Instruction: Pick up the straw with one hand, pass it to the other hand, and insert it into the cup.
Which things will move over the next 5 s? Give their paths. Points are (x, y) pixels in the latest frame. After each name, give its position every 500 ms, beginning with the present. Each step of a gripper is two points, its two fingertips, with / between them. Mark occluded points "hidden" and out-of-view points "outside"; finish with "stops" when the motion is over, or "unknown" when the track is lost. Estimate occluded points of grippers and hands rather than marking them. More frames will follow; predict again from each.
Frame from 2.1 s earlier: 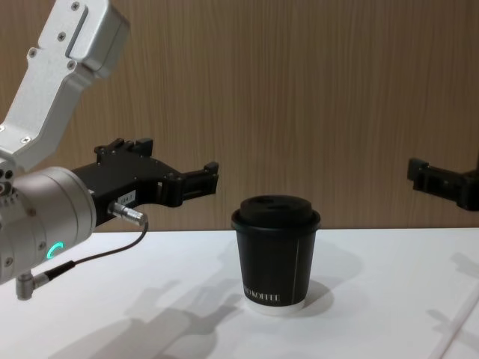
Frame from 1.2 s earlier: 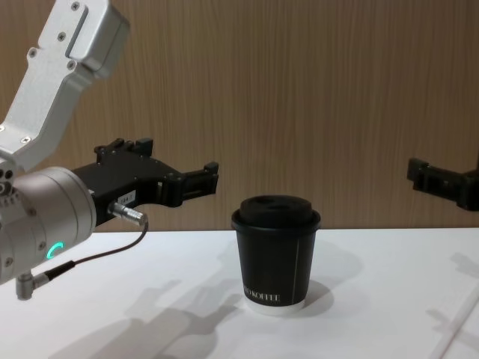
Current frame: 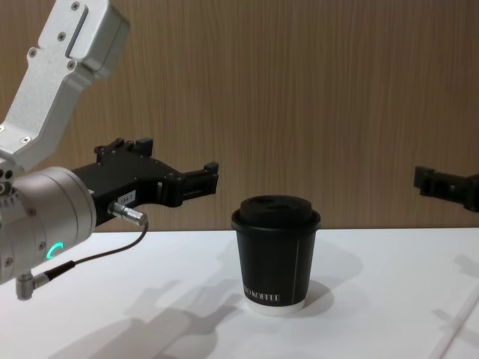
white straw: (459, 322) (459, 322) (459, 322) (459, 322) (459, 322) (459, 322) (459, 322) (460, 322) (464, 322) (466, 322) (449, 317)
right gripper: (418, 177)/(478, 165) (421, 210)/(478, 199) (425, 243)/(478, 233) (429, 276)/(478, 266) (434, 310)/(478, 300) (429, 322)/(478, 312) (428, 324)/(478, 316) (435, 326)/(478, 319) (441, 331)/(478, 325) (444, 334)/(474, 328) (450, 334)/(468, 329)

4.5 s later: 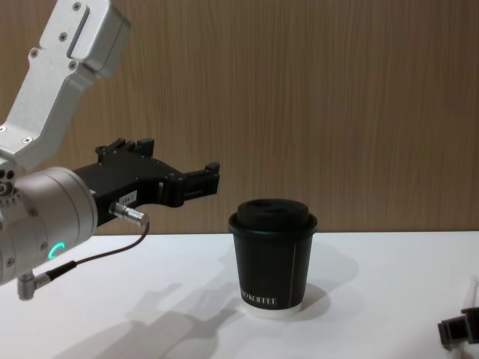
white straw: (466, 322) (449, 317) (432, 313) (438, 311) (453, 288) (468, 236) (464, 187) (450, 148) (434, 111) (418, 75) (401, 62)
left gripper: (150, 147)/(216, 177) (149, 147)/(215, 177) (149, 147)/(215, 177) (148, 147)/(214, 177) (148, 147)/(214, 177) (148, 146)/(214, 176) (149, 145)/(215, 175) (160, 124)/(228, 151) (174, 98)/(244, 120) (188, 71)/(261, 90) (184, 44)/(259, 56)
right gripper: (444, 334)/(474, 328) (450, 334)/(468, 329) (456, 334)/(462, 329) (462, 332)/(468, 327) (473, 324)/(478, 319) outside (478, 197)/(478, 193) (463, 166)/(465, 161) (444, 126)/(447, 121) (425, 86)/(429, 81) (407, 75)/(412, 70)

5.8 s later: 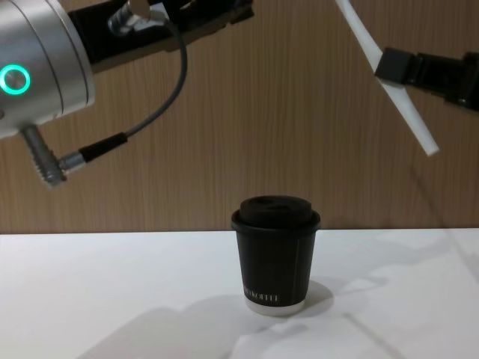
white straw: (373, 52) (367, 54) (365, 49) (364, 48) (362, 48) (362, 48) (362, 48) (357, 51) (347, 58) (321, 59) (278, 46)
left gripper: (170, 0)/(249, 0) (189, 0)/(269, 0) (201, 0)/(273, 0) (217, 0)/(285, 0) (266, 0)/(304, 0) (302, 0)/(314, 0) (305, 0)/(312, 0) (303, 0)/(310, 0) (301, 0)/(308, 0) (286, 0)/(293, 0) (251, 0)/(258, 0)
right gripper: (380, 67)/(386, 62) (376, 71)/(382, 66) (375, 67)/(381, 62) (373, 65)/(379, 60) (371, 64)/(377, 59) (370, 64)/(376, 59) (370, 64)/(376, 59) (368, 62)/(381, 60) (361, 58)/(391, 63) (351, 53)/(402, 66) (348, 51)/(406, 67)

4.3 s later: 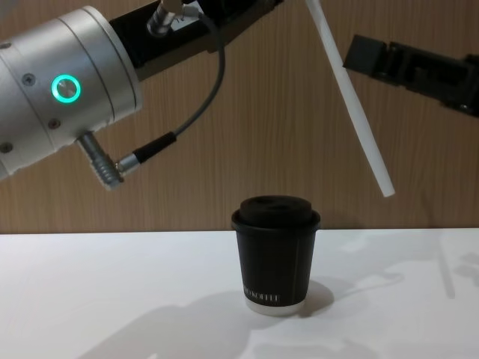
white straw: (338, 64) (295, 51) (252, 39) (216, 32) (204, 39) (218, 58) (238, 76) (249, 86) (256, 90) (259, 96) (263, 144)
left gripper: (300, 0)/(308, 0) (265, 0)/(272, 0) (230, 0)/(237, 0) (201, 0)/(207, 0) (193, 0)/(199, 0) (210, 14)/(216, 15) (231, 37)/(238, 37) (243, 46)/(250, 47) (250, 50)/(257, 51) (254, 55)/(262, 55) (254, 63)/(272, 64)
right gripper: (352, 53)/(400, 65) (349, 52)/(404, 66) (346, 50)/(408, 67) stops

